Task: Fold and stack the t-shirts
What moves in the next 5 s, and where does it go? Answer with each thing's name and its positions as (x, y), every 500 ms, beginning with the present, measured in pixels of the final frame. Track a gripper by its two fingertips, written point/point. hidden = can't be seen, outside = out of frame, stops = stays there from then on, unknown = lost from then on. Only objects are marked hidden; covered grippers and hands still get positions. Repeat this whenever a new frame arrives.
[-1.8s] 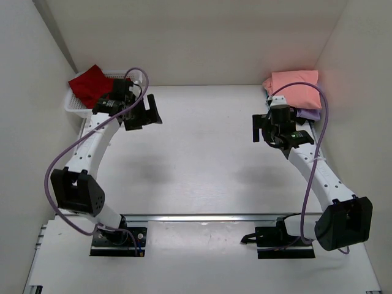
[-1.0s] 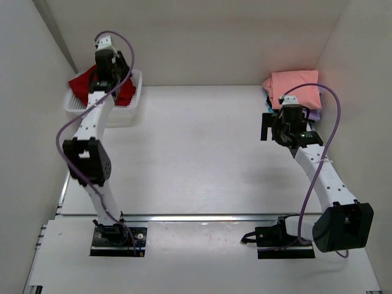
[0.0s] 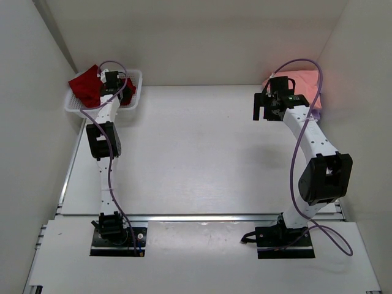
red t-shirt: (101, 89) (101, 89) (117, 73) (161, 59) (191, 124) (190, 173) (189, 176) (189, 176) (197, 173) (200, 157) (235, 137)
robot's left gripper: (123, 98)/(129, 93) (122, 95)/(122, 95) (117, 55)/(117, 55) outside (176, 26)/(176, 26) (170, 106)/(171, 100) (147, 153)/(154, 146) (144, 175)/(152, 168) (156, 166)/(156, 166) (149, 126)/(149, 126) (174, 122)/(174, 122)
robot's right gripper: (258, 118)/(282, 119) (257, 122)/(281, 124) (256, 129)/(280, 131) (262, 147)/(286, 149) (265, 157)/(290, 160) (230, 155)/(248, 152) (189, 166)/(200, 162) (171, 171)/(183, 167) (176, 163)/(177, 162) (226, 102)/(227, 102) (300, 82)/(303, 82)

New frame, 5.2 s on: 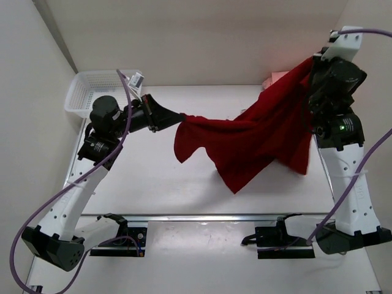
red t-shirt: (260, 129) (233, 124) (208, 143) (205, 146) (204, 146) (204, 142) (203, 133) (202, 89) (205, 105) (211, 155) (210, 150)
robot's left gripper: (184, 116)/(184, 116) (161, 136)/(161, 136) (157, 146)/(157, 146) (160, 154)/(160, 154) (158, 156)/(158, 156) (155, 156)/(155, 156) (147, 126)/(147, 126) (140, 31)/(140, 31) (146, 121)/(146, 121) (156, 164)/(156, 164) (151, 155)/(151, 155)
robot's right gripper: (324, 58)/(327, 59) (245, 38)/(249, 37) (246, 98)/(260, 97) (241, 178)/(249, 176) (232, 193)/(243, 189) (240, 189)/(241, 189) (269, 156)/(271, 156) (278, 59)/(280, 59) (276, 126)/(278, 126) (269, 187)/(270, 188) (272, 180)/(273, 181)

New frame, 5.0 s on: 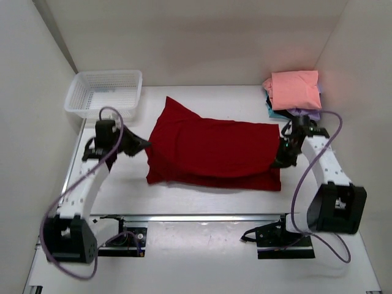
red t-shirt: (209, 149) (199, 103) (194, 129) (201, 147) (201, 143) (201, 138) stops
robot's left gripper: (150, 142)/(150, 142) (126, 63)/(126, 63) (143, 173)/(143, 173) (148, 183)/(148, 183) (142, 164)/(142, 164) (144, 146)/(144, 146) (142, 130)/(146, 127) (139, 152)/(143, 149) (140, 163)/(146, 159) (147, 148)/(150, 145) (140, 149)/(144, 146)
robot's right gripper: (272, 166)/(274, 167) (284, 87)/(286, 87) (265, 173)/(266, 173) (267, 187)/(269, 187) (272, 179)/(273, 180) (268, 162)/(270, 163) (272, 157)/(275, 158) (277, 159)/(284, 160) (253, 161)/(255, 161) (250, 167)/(252, 167) (250, 169)/(252, 169)

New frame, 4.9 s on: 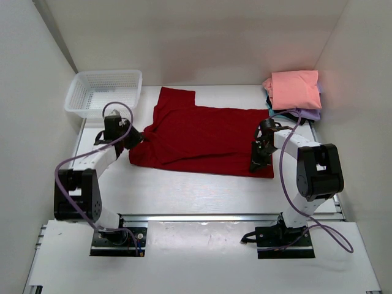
red t-shirt: (202, 137) (202, 137) (201, 147) (202, 156) (202, 159) stops
robot's left gripper: (141, 141)/(145, 137) (144, 156)/(146, 155) (140, 177)/(140, 177) (140, 192)/(140, 192) (131, 188)/(136, 186) (153, 126)/(159, 124) (155, 117)/(163, 115) (159, 122)/(159, 122) (158, 122)/(158, 122) (157, 121)/(157, 121) (155, 123)/(155, 123)
robot's right gripper: (250, 169)/(252, 170) (250, 168)/(252, 169) (254, 174)/(256, 175) (258, 188)/(260, 188) (260, 192)/(263, 193) (260, 150)/(263, 151) (257, 143)/(261, 143) (263, 128)/(268, 130) (260, 122)/(269, 125) (262, 126)/(270, 128) (267, 126)/(268, 127)

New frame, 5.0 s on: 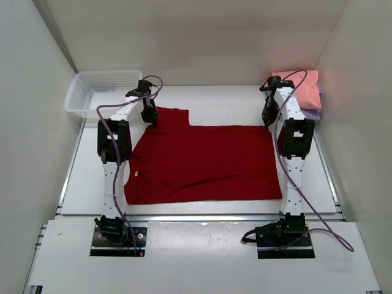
red t-shirt: (202, 160) (202, 159) (202, 167) (202, 172) (202, 174) (202, 176) (202, 175) (207, 164) (209, 154) (197, 151) (197, 151)
robot's left gripper: (155, 123)/(155, 123) (153, 120)/(153, 120) (151, 138)/(151, 138) (148, 151)/(148, 151) (146, 163)/(146, 163) (142, 167)/(149, 164) (164, 171)/(164, 171) (185, 134)/(185, 134) (197, 119)/(197, 119) (203, 113)/(203, 113) (189, 95)/(194, 93)
robot's right gripper: (267, 126)/(268, 127) (277, 120)/(279, 120) (273, 149)/(274, 150) (277, 153)/(278, 153) (276, 163)/(278, 164) (276, 158)/(283, 160) (256, 159)/(258, 159) (257, 171)/(258, 171) (231, 185)/(232, 186) (206, 193)/(207, 193) (225, 165)/(232, 165)

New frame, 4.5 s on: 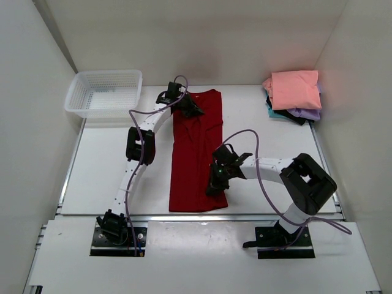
red t-shirt: (197, 151) (197, 151) (197, 151) (197, 151) (199, 149) (200, 147) (201, 141) (201, 136) stops
robot's left gripper: (203, 113)/(203, 113) (189, 95)/(194, 93) (166, 199)/(170, 197) (166, 205)/(171, 202) (174, 204)/(174, 204) (173, 196)/(173, 196) (176, 155)/(176, 155) (172, 135)/(176, 132) (169, 152)/(175, 147) (172, 168)/(180, 164) (177, 170)/(177, 170)
robot's right gripper: (206, 193)/(207, 193) (225, 165)/(232, 165) (235, 198)/(243, 198) (224, 201)/(233, 202) (223, 210)/(225, 210) (229, 210)/(231, 210) (226, 158)/(228, 159) (227, 135)/(230, 136) (234, 151)/(241, 152) (218, 167)/(227, 171) (221, 170)/(223, 171)

